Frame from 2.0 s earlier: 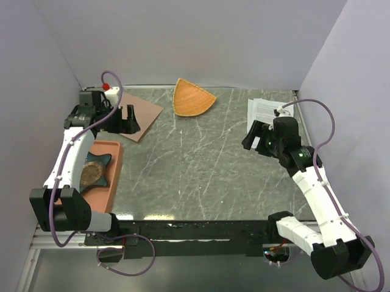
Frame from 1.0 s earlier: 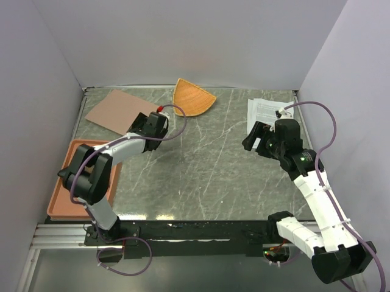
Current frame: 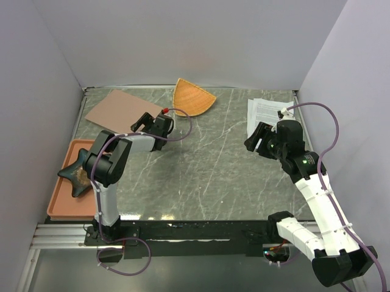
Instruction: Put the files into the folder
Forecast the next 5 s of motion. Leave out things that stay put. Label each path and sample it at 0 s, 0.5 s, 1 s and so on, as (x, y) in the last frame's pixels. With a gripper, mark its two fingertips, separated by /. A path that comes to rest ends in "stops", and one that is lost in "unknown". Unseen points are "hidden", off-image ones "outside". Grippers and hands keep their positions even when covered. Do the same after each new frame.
salmon-pink folder: (125, 114) (123, 113) (120, 110) (127, 114) (163, 130) (161, 137) (161, 138) (163, 142) (182, 158) (191, 166) (194, 172)
robot's left gripper: (132, 126)/(145, 136) (130, 126)/(139, 133) (134, 129)/(134, 130) (136, 128)/(136, 128) (145, 143)/(145, 143) (144, 153)/(144, 153) (142, 153)/(142, 153) (142, 155)/(142, 155) (128, 147)/(148, 158) (115, 150)/(137, 161) (126, 140)/(146, 152)
robot's right gripper: (246, 142)/(260, 147) (245, 142)/(258, 146) (248, 142)/(256, 145) (248, 140)/(254, 142) (220, 145)/(232, 150) (194, 145)/(205, 151) (182, 148)/(191, 154) (183, 148)/(183, 148) (204, 139)/(204, 139) (215, 156)/(215, 156) (237, 186)/(246, 191)

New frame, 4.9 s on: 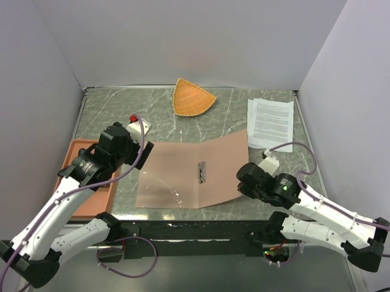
white printed sheet: (272, 125) (272, 125) (272, 125) (272, 125) (272, 125) (272, 125) (272, 125) (272, 125) (272, 125) (270, 130) (256, 146)
white printed sheet: (269, 123) (269, 123) (269, 123) (269, 123) (269, 123) (269, 123) (269, 123) (269, 123) (269, 123) (268, 129) (254, 145)
robot's left gripper: (124, 141)/(144, 153) (136, 137)/(154, 150) (146, 138)/(162, 152) (155, 141)/(169, 154) (143, 141)/(159, 152) (140, 139)/(156, 151) (139, 140)/(156, 151) (139, 138)/(156, 149) (139, 135)/(156, 146) (135, 137)/(151, 149) (131, 142)/(147, 154)
robot's right gripper: (239, 185)/(242, 187) (225, 197)/(243, 201) (239, 196)/(256, 202) (236, 147)/(254, 151) (243, 130)/(254, 130) (245, 140)/(255, 139) (247, 141)/(256, 141) (247, 142)/(254, 142) (250, 143)/(252, 143) (250, 147)/(250, 147) (233, 162)/(233, 162)

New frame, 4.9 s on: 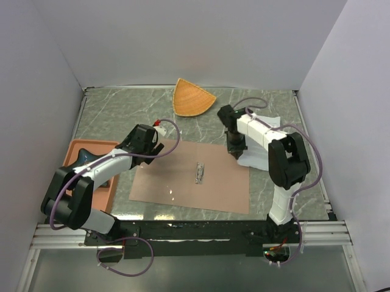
white printed sheet: (260, 143) (239, 163) (233, 175) (233, 175) (233, 175) (232, 173) (231, 168) stops
white printed sheet: (257, 142) (237, 162) (230, 173) (230, 173) (230, 173) (230, 172) (229, 169) stops
robot's left gripper: (131, 141)/(147, 153) (127, 151)/(142, 163) (125, 153)/(141, 165) (128, 143)/(144, 155) (135, 140)/(151, 152) (133, 147)/(148, 159) (130, 150)/(146, 161) (133, 127)/(150, 138) (134, 135)/(151, 146) (132, 140)/(149, 151) (132, 139)/(149, 150)
robot's right gripper: (237, 158)/(237, 158) (212, 187)/(212, 187) (197, 191)/(206, 191) (192, 204)/(201, 203) (206, 216)/(212, 216) (209, 209)/(214, 210) (207, 205)/(215, 206) (222, 157)/(241, 165) (252, 151)/(266, 157) (252, 155)/(261, 158) (256, 157)/(256, 157)

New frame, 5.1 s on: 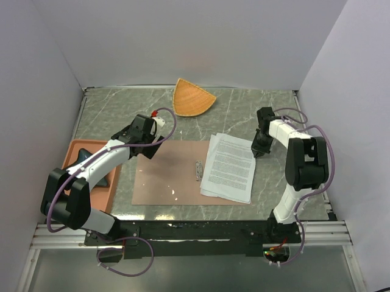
white printed sheet: (230, 167) (227, 162) (203, 150) (188, 150) (179, 146) (175, 146) (175, 153) (167, 145) (173, 147) (175, 142) (171, 151)
robot's left gripper: (132, 139)/(149, 150) (132, 140)/(150, 151) (128, 133)/(147, 142) (122, 134)/(141, 142) (108, 150)/(126, 160) (108, 160)/(125, 172) (110, 164)/(126, 175) (111, 168)/(127, 179) (112, 166)/(127, 178) (115, 166)/(130, 178) (116, 165)/(131, 176)
robot's right gripper: (256, 156)/(256, 156) (245, 143)/(245, 143) (213, 133)/(213, 133) (200, 131)/(200, 131) (189, 130)/(189, 130) (183, 127)/(183, 127) (178, 136)/(178, 136) (176, 127)/(176, 127) (182, 128)/(182, 128) (183, 125)/(183, 125) (171, 136)/(171, 136)

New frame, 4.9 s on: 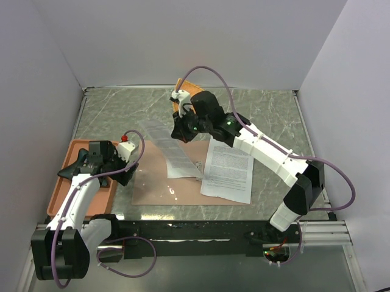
white printed sheet: (172, 150) (165, 153) (162, 155) (165, 160) (170, 164) (173, 169) (172, 166) (171, 164) (171, 164) (168, 163) (160, 169)
robot's left gripper: (116, 165)/(131, 176) (115, 163)/(131, 175) (115, 162)/(131, 174) (114, 161)/(130, 173) (114, 163)/(130, 175) (115, 175)/(128, 189) (116, 172)/(129, 187) (116, 170)/(129, 185) (117, 171)/(129, 185) (118, 175)/(130, 189) (119, 175)/(131, 190)
robot's right gripper: (172, 135)/(172, 135) (168, 138)/(168, 138) (165, 142)/(165, 142) (172, 136)/(172, 136) (176, 143)/(176, 143) (184, 152)/(184, 152) (180, 144)/(180, 144) (181, 153)/(188, 154) (188, 159)/(188, 159) (185, 158)/(185, 158) (177, 163)/(177, 163)

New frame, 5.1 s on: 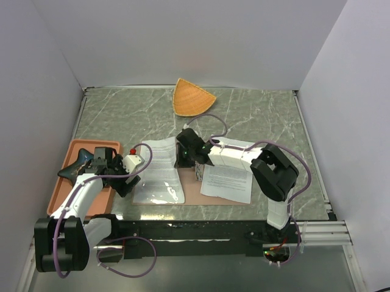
robot's left gripper: (119, 175)/(131, 190) (119, 175)/(131, 190) (118, 168)/(131, 182) (125, 153)/(138, 167) (147, 159)/(156, 172) (169, 153)/(174, 160) (185, 159)/(189, 166) (187, 164)/(190, 170) (190, 161)/(193, 165) (193, 166)/(194, 167) (192, 165)/(192, 165)
robot's right gripper: (176, 165)/(176, 165) (177, 167)/(177, 167) (173, 168)/(180, 170) (176, 171)/(189, 172) (197, 171)/(205, 172) (199, 174)/(202, 174) (204, 177)/(208, 178) (207, 175)/(209, 175) (201, 174)/(201, 174) (203, 178)/(203, 179) (200, 180)/(201, 180)

